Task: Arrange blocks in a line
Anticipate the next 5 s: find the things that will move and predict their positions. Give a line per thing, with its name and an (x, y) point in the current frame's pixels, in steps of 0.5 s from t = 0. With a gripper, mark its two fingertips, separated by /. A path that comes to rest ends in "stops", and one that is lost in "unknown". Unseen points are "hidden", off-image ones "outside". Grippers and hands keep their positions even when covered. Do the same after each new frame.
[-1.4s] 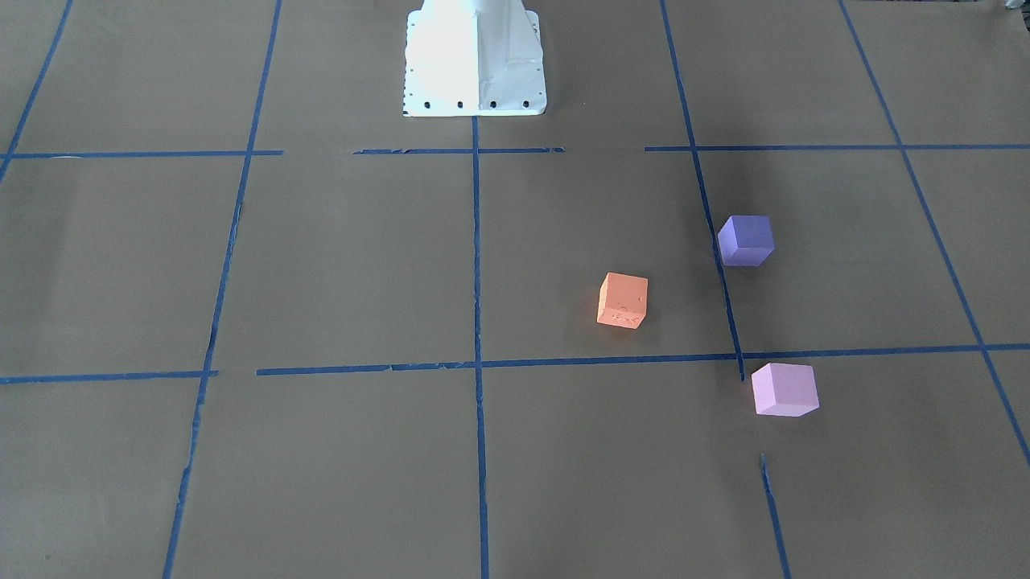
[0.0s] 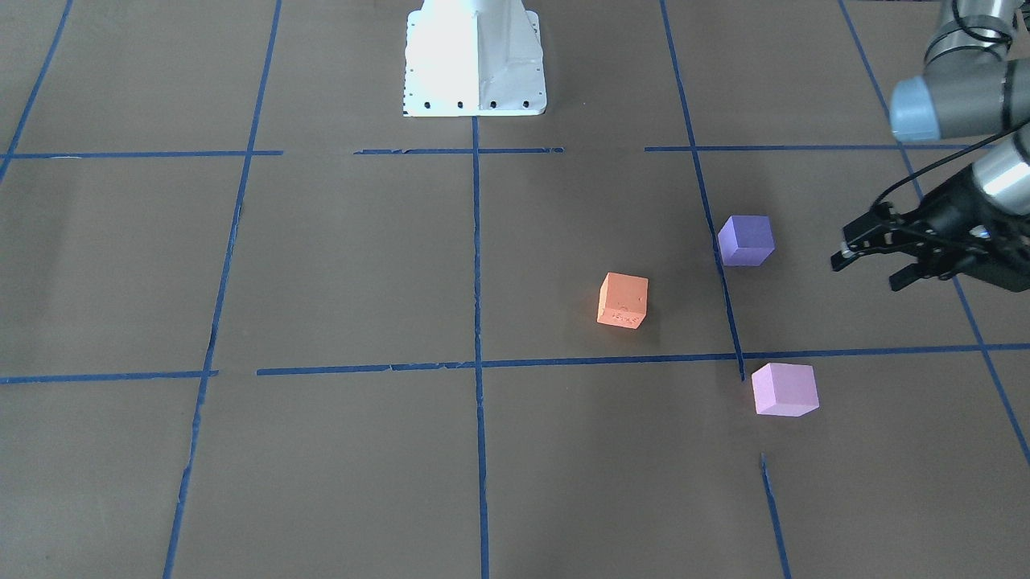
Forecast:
orange cube: (623, 301) (623, 301) (623, 301) (664, 299) (729, 297) (743, 304) (758, 310) (766, 314) stops
robot's left gripper: (817, 302)/(761, 285) (664, 318)/(608, 308) (644, 317)/(590, 310) (640, 316)/(603, 312) (757, 314)/(722, 309) (792, 318)/(758, 316) (785, 324)/(742, 324) (840, 323)/(784, 322) outside/(1013, 295) outside outside

